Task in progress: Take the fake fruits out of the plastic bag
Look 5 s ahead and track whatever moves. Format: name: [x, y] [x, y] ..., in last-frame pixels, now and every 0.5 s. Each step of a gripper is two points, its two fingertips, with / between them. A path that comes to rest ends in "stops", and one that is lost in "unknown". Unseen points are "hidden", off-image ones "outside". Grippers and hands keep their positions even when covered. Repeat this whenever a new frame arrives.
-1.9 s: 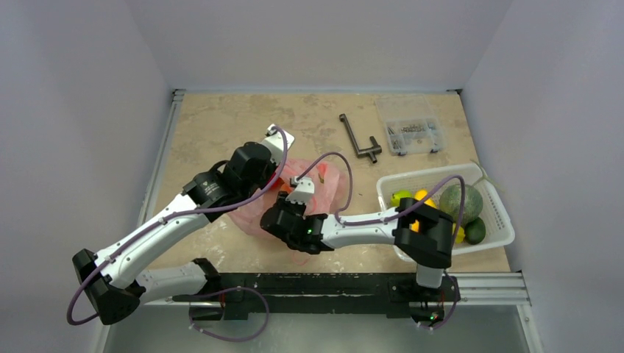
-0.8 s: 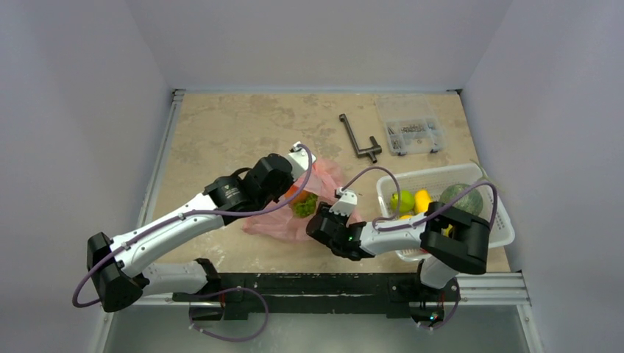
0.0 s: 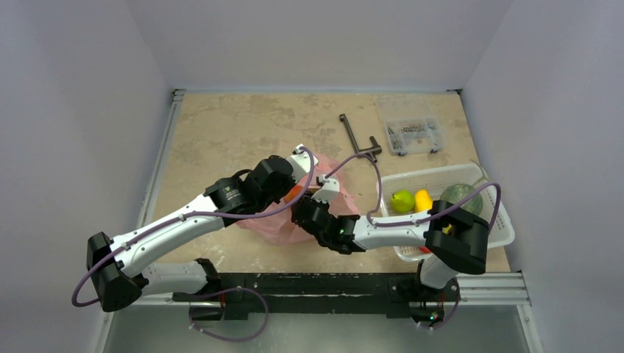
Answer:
green grape bunch: hidden hidden hidden hidden [291, 198] [302, 195] [364, 174] hidden [415, 204] stops
robot's left gripper: [282, 178]/[282, 178] [282, 178]/[282, 178] [282, 178]/[282, 178] [282, 178]/[282, 178] [276, 172]/[276, 172] [271, 168]/[271, 168] stops
robot's right gripper: [293, 206]/[299, 207] [304, 200]/[310, 202] [301, 198]/[304, 200] [298, 194]/[298, 194] [294, 191]/[294, 191] [302, 180]/[302, 180] [373, 161]/[373, 161] [410, 183]/[410, 183] [422, 184]/[431, 192] [407, 164]/[429, 175] [313, 199]/[331, 188]

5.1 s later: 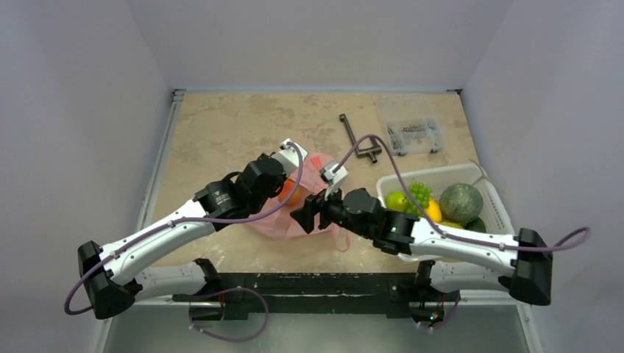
orange-pink peach: [289, 192] [288, 190] [287, 188] [286, 187] [288, 186] [297, 190] [325, 186] [361, 173] hidden [423, 215] [423, 215]
robot's left gripper: [271, 168]/[271, 168] [271, 169]/[271, 169] [271, 168]/[271, 168] [271, 168]/[271, 168] [272, 167]/[272, 167] [272, 167]/[272, 167] [272, 167]/[272, 167] [272, 168]/[272, 168] [272, 168]/[272, 168] [271, 169]/[272, 170] [264, 164]/[281, 178]
robot's right gripper: [292, 211]/[307, 200] [281, 204]/[294, 198] [276, 200]/[297, 190] [276, 196]/[294, 188] [278, 189]/[295, 181] [289, 198]/[306, 189] [320, 193]/[338, 185] [367, 165]/[388, 169] [419, 175]/[433, 191] [426, 195]/[436, 213] [424, 182]/[443, 206]

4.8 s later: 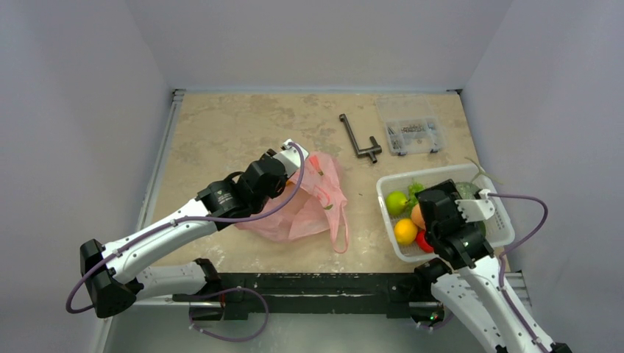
pink plastic bag: [294, 199] [295, 199] [295, 199] [293, 201] [285, 206] [285, 205] [286, 204] [285, 203] [283, 203] [281, 203] [282, 210]
yellow-orange mango: [288, 181] [286, 181] [284, 181] hidden hidden hidden hidden hidden hidden hidden [301, 196]
robot's left gripper: [268, 167]/[275, 172] [262, 162]/[287, 184] [237, 191]/[266, 206] [242, 228]/[248, 229] [231, 239]/[231, 239] [242, 243]/[242, 243] [245, 244]/[245, 244] [241, 243]/[253, 247] [218, 196]/[246, 199] [228, 184]/[236, 184] [266, 203]/[268, 203]
robot's right gripper: [428, 189]/[443, 215] [379, 175]/[405, 184] [303, 210]/[320, 200] [285, 222]/[294, 216] [280, 215]/[291, 209] [268, 194]/[291, 191] [272, 185]/[298, 176] [281, 193]/[305, 181] [271, 208]/[293, 196] [255, 209]/[273, 201] [247, 217]/[270, 206]

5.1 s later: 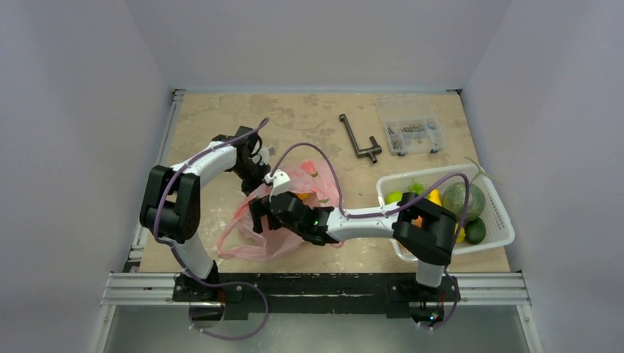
red apple: hidden hidden hidden [307, 200] [310, 206] [308, 206] [300, 224] [316, 219] [400, 176] hidden hidden
robot's left gripper: [268, 204]/[270, 204] [265, 204]/[266, 204] [264, 202]/[266, 202] [265, 202]/[268, 202] [262, 200]/[270, 200] [259, 198]/[273, 198] [252, 188]/[272, 190] [248, 154]/[274, 157] [249, 168]/[274, 172] stops
robot's right gripper: [250, 218]/[273, 207] [271, 221]/[294, 205] [282, 215]/[306, 201] [285, 206]/[310, 194] [296, 213]/[318, 200] [293, 206]/[313, 196] [284, 230]/[303, 218] [306, 226]/[327, 217] [396, 164]/[419, 175] [453, 189]/[466, 210] [444, 197]/[456, 221]

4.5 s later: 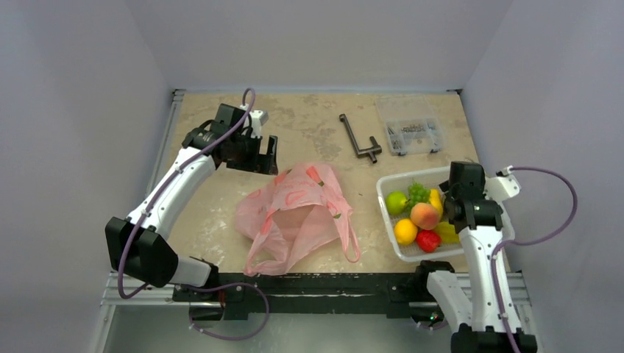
robot's left gripper: [252, 168]/[277, 172] [252, 168]/[277, 172] [252, 168]/[277, 172] [257, 176]/[279, 179] [261, 184]/[279, 187] [262, 186]/[280, 189] [264, 187]/[282, 190] [266, 189]/[283, 192] [267, 189]/[284, 192] [262, 180]/[281, 184] [253, 172]/[275, 177]
robot's right gripper: [454, 189]/[466, 211] [444, 197]/[456, 221] [431, 178]/[452, 201] [330, 199]/[356, 195] [293, 238]/[306, 221] [287, 230]/[302, 213] [289, 216]/[304, 200] [286, 197]/[302, 183] [287, 200]/[296, 192] [286, 213]/[296, 204] [306, 228]/[316, 220]

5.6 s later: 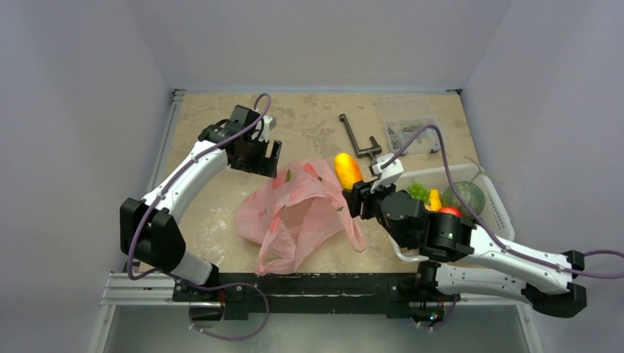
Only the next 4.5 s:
yellow-orange mango: [348, 173] hidden hidden [435, 186] [438, 187] stops
robot's left gripper: [253, 171]/[275, 176] [255, 172]/[277, 178] [255, 173]/[277, 178] [257, 173]/[278, 178] [258, 174]/[279, 179] [258, 175]/[280, 181] [259, 177]/[280, 182] [274, 171]/[295, 173] [298, 163]/[314, 162] [303, 179]/[318, 177]
robot's right gripper: [346, 189]/[359, 184] [406, 172]/[419, 178] [430, 187]/[440, 197] [427, 179]/[446, 198] [413, 174]/[435, 189] [322, 191]/[347, 182] [299, 221]/[308, 213] [298, 221]/[307, 215] [294, 208]/[308, 204] [291, 195]/[316, 189]

